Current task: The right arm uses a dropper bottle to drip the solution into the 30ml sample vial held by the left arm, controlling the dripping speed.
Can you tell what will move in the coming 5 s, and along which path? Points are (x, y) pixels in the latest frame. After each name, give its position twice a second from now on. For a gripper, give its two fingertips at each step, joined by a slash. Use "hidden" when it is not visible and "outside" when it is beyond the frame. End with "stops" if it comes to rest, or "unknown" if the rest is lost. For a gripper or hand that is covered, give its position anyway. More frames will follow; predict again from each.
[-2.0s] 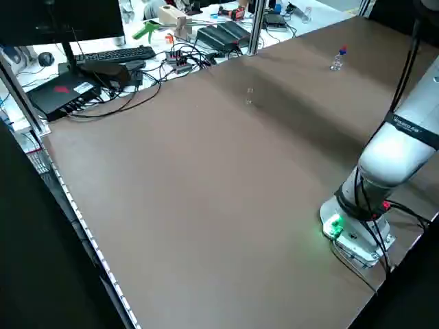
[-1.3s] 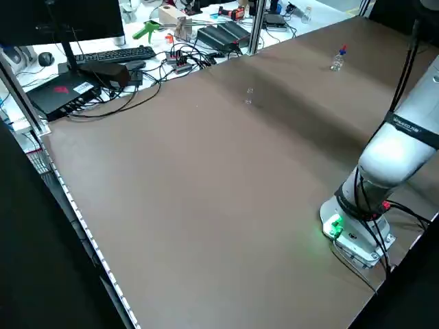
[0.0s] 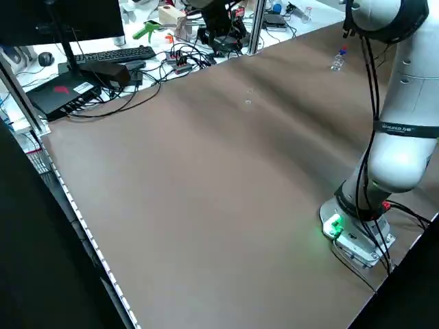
left gripper: (217, 49)/(238, 52) (219, 60)/(238, 66) (221, 71)/(237, 80) (229, 83)/(244, 91) (233, 88)/(248, 96) (236, 91)/(251, 99) (238, 92)/(252, 100) (240, 94)/(253, 102) (241, 95)/(254, 102) stops

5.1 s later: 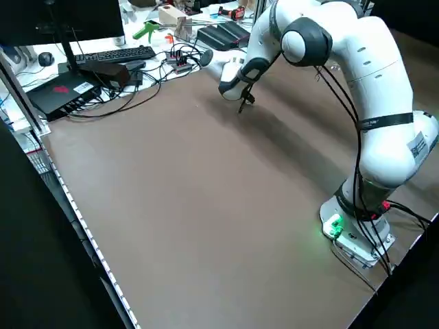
clear glass sample vial: (249, 96) (249, 96) (249, 96) (250, 95) (257, 88) (266, 79) (283, 69) (306, 59) (316, 56) (323, 54) (326, 54)
left gripper: (244, 96)/(253, 101) (244, 96)/(253, 101) (245, 96)/(252, 101) (246, 96)/(252, 100) (254, 89)/(260, 93) (263, 81)/(269, 85) (279, 70)/(285, 74) (302, 60)/(308, 64) (313, 56)/(318, 60) (320, 54)/(326, 57) (322, 54)/(329, 57)

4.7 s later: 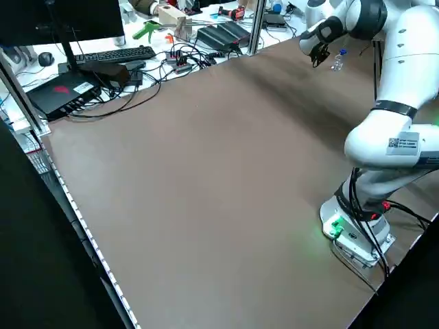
clear glass sample vial: (326, 53) (326, 54) (329, 54) (332, 55) stops
left gripper: (322, 53)/(329, 56) (322, 54)/(329, 57) (325, 54)/(331, 58) (329, 55)/(335, 58) stops

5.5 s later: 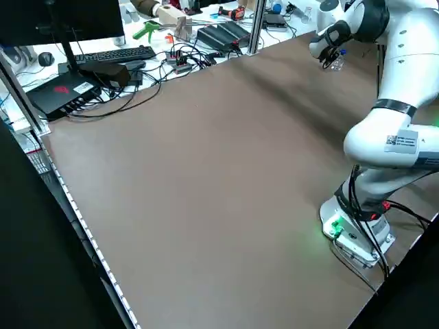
clear glass sample vial: (335, 56) (335, 56) (334, 55) (333, 54) (328, 54) (316, 56) (292, 62) (275, 73) (258, 83) (246, 90) (245, 90)
left gripper: (332, 55)/(338, 58) (332, 55)/(338, 58) (331, 54)/(337, 58) (330, 54)/(336, 57) (324, 54)/(330, 57) (312, 56)/(318, 59) (288, 64)/(294, 67) (271, 74)/(277, 78) (254, 84)/(260, 88) (241, 91)/(247, 95) (240, 91)/(246, 95)

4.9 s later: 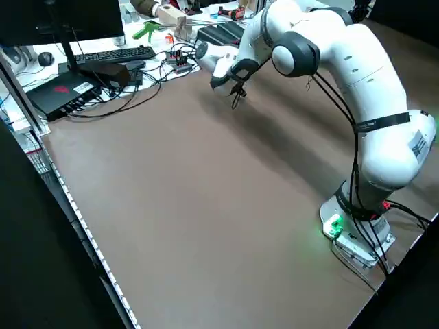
left gripper: (239, 91)/(246, 95) (240, 90)/(249, 96) (240, 89)/(252, 96) (241, 88)/(255, 95) (238, 79)/(254, 86) (235, 70)/(253, 76) (233, 61)/(253, 66) (240, 52)/(260, 54) (247, 43)/(267, 43) (249, 34)/(270, 33) (246, 26)/(267, 26)

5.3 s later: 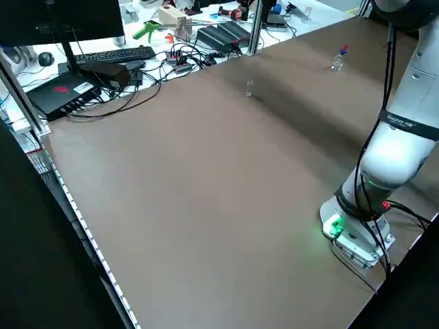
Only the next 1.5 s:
left gripper: (244, 21)/(265, 22) (243, 19)/(264, 18) (243, 18)/(262, 14) (243, 16)/(261, 10)

